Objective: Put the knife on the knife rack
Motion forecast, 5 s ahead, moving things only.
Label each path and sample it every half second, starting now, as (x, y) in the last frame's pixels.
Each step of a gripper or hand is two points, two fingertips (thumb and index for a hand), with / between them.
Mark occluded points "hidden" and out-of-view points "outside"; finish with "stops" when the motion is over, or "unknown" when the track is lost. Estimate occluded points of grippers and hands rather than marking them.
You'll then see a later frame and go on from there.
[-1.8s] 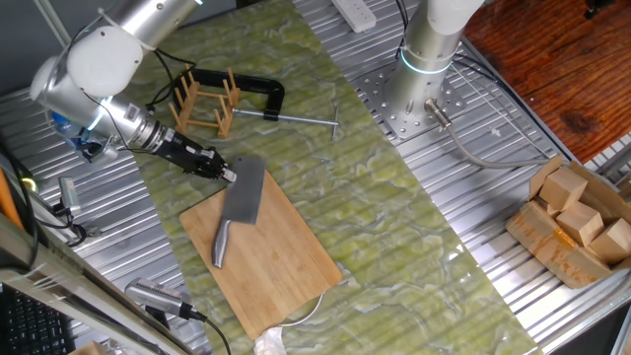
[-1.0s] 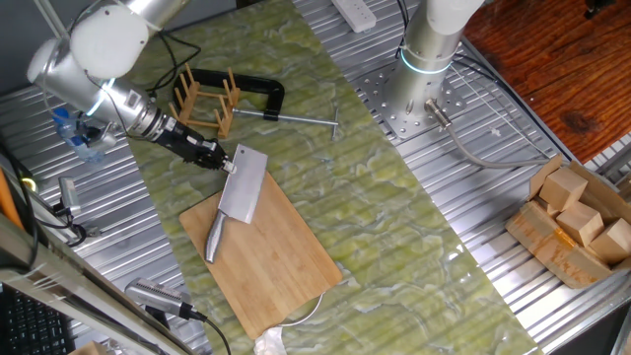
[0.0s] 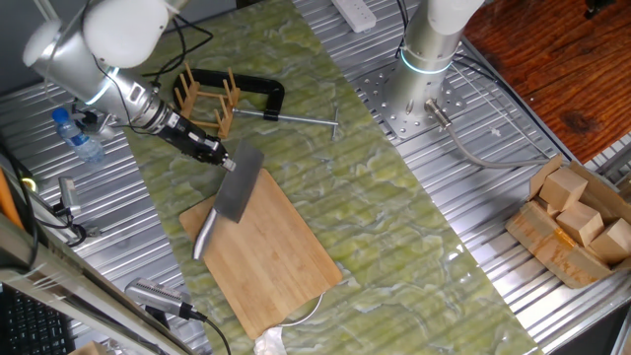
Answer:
steel cleaver knife: (232, 192) (227, 192) (223, 191) (221, 191) (217, 190) (213, 190) (211, 190) (211, 193) stops
gold tissue packet: hidden hidden hidden hidden hidden (479, 298) (477, 297) (461, 285) (440, 269) stops
human hand: outside outside outside outside outside (554, 352)/(545, 339) (514, 332)/(496, 300) (481, 305)/(467, 282) (440, 271)/(432, 259) (463, 283)/(442, 255) (463, 292)/(447, 254)
gripper: (238, 168)/(238, 168) (234, 167)/(234, 167) (233, 167)/(233, 166) (232, 167)/(232, 167) (231, 168)/(230, 167) (230, 169)/(229, 169) (229, 170)/(228, 170) (229, 172)/(229, 171) (229, 176)/(229, 176) stops

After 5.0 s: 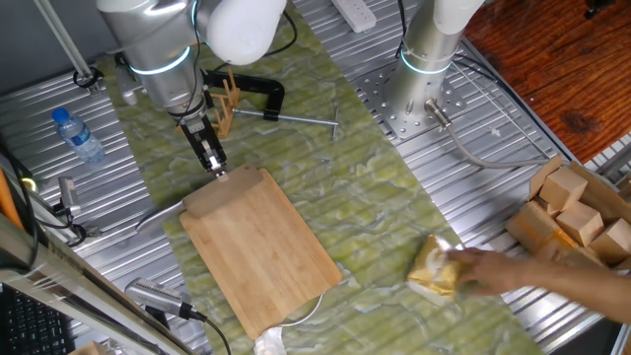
gold tissue packet: (436, 269) (521, 328) (560, 341) (583, 345) (599, 344) (611, 340) hidden hidden hidden hidden hidden
human hand: (463, 292)/(447, 254) (550, 341)/(544, 329) (572, 353)/(562, 345) outside outside outside outside outside (572, 352)/(562, 341) (572, 294)/(567, 280) (575, 323)/(562, 300)

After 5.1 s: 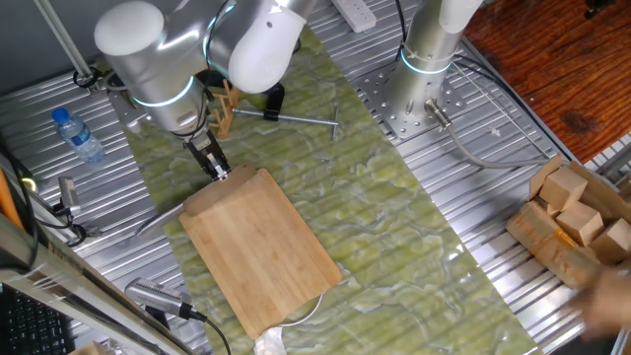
steel cleaver knife: (209, 196) (209, 198) (209, 198) (207, 200) (203, 205) stops
human hand: (576, 333)/(560, 309) outside outside outside outside outside outside outside (317, 334)/(299, 310) outside outside
gripper: (229, 178)/(229, 177) (229, 178)/(229, 178) (229, 178)/(229, 178) (229, 181)/(229, 180) (228, 185)/(228, 185) (228, 186)/(228, 186) stops

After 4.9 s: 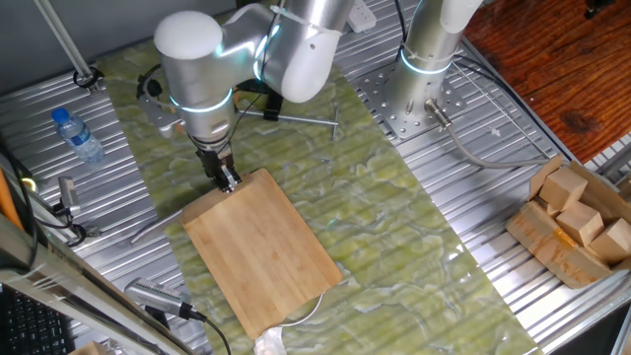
steel cleaver knife: (200, 205) (199, 205) (197, 200) (189, 191) (194, 183) (197, 172) (196, 160) (200, 159) (194, 159) (184, 149) (183, 141)
gripper: (231, 191)/(230, 189) (231, 191)/(230, 190) (226, 182)/(226, 182) (218, 169)/(218, 168) (217, 156)/(216, 156) (209, 140)/(208, 140) (198, 128)/(198, 128) (195, 124)/(195, 124) (195, 124)/(194, 124) (190, 120)/(190, 120) (183, 113)/(183, 114)

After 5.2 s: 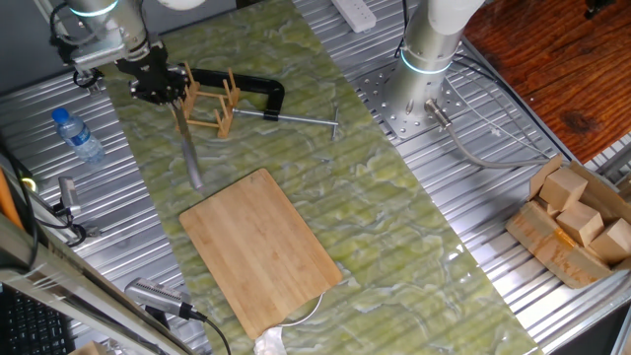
steel cleaver knife: (185, 138) (196, 126) (204, 111) (208, 103) (209, 100) (211, 97) (211, 100) (211, 104) (211, 109) (212, 112) (212, 115)
gripper: (182, 110)/(182, 110) (182, 101)/(181, 101) (181, 89)/(181, 89) (176, 88)/(176, 89) (182, 86)/(182, 86) (187, 86)/(187, 86) (186, 94)/(186, 95) (189, 98)/(189, 99) (190, 102)/(190, 102) (193, 105)/(193, 106) (195, 107)/(195, 107)

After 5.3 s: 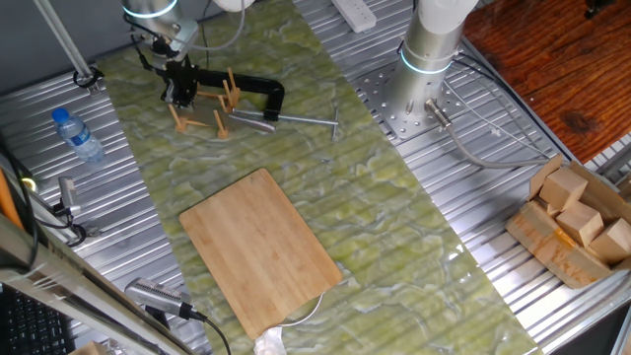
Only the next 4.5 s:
gripper: (196, 110)/(196, 111) (199, 109)/(195, 115) (202, 99)/(193, 111) (206, 98)/(198, 104) (204, 104)/(204, 104) (202, 114)/(202, 114) (198, 125)/(198, 125) (196, 131)/(196, 131) stops

